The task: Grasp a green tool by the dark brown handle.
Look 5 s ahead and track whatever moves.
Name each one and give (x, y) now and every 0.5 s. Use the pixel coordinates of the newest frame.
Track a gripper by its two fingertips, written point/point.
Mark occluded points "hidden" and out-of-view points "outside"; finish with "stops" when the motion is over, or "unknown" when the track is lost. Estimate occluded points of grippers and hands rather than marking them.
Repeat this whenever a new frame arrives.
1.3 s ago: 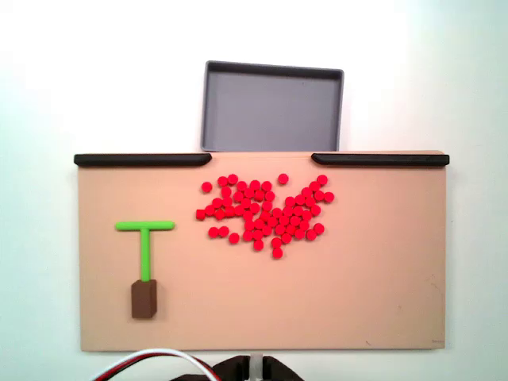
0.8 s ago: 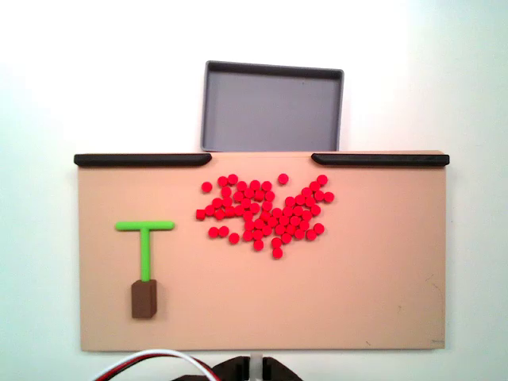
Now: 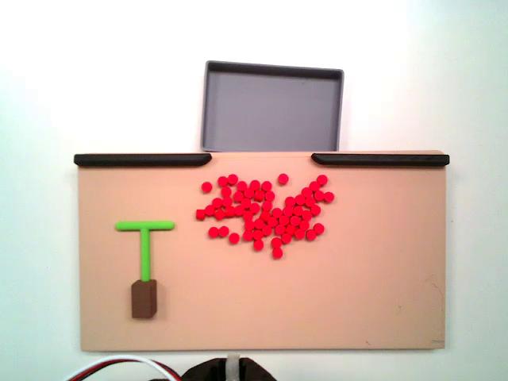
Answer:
black robot gripper: (229, 356)/(237, 356) (204, 341)/(211, 341) (178, 328)/(188, 327) (154, 319)/(175, 316) (130, 311)/(162, 306) (117, 306)/(156, 300) (121, 307)/(161, 302) (125, 308)/(165, 304) (127, 306)/(167, 301) (124, 306)/(160, 301) (131, 305)/(159, 302)

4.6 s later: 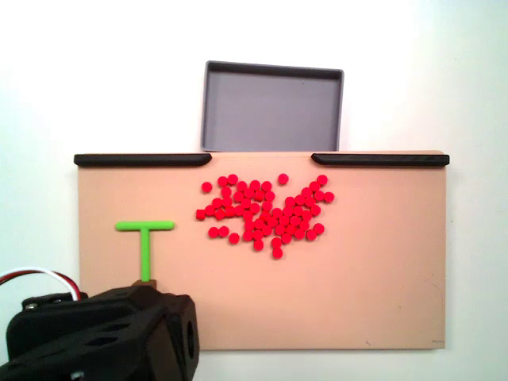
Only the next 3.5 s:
green T-shaped tool with brown handle: (144, 270) (143, 269) (145, 267) (153, 270) (203, 284) (256, 290) (292, 291) (294, 291)
black robot gripper: (123, 306)/(159, 302) (133, 305)/(160, 302) (135, 304)/(160, 301) (145, 306)/(170, 303) (197, 323)/(224, 318) (248, 327)/(276, 325) (278, 324)/(307, 325) (277, 323)/(306, 326)

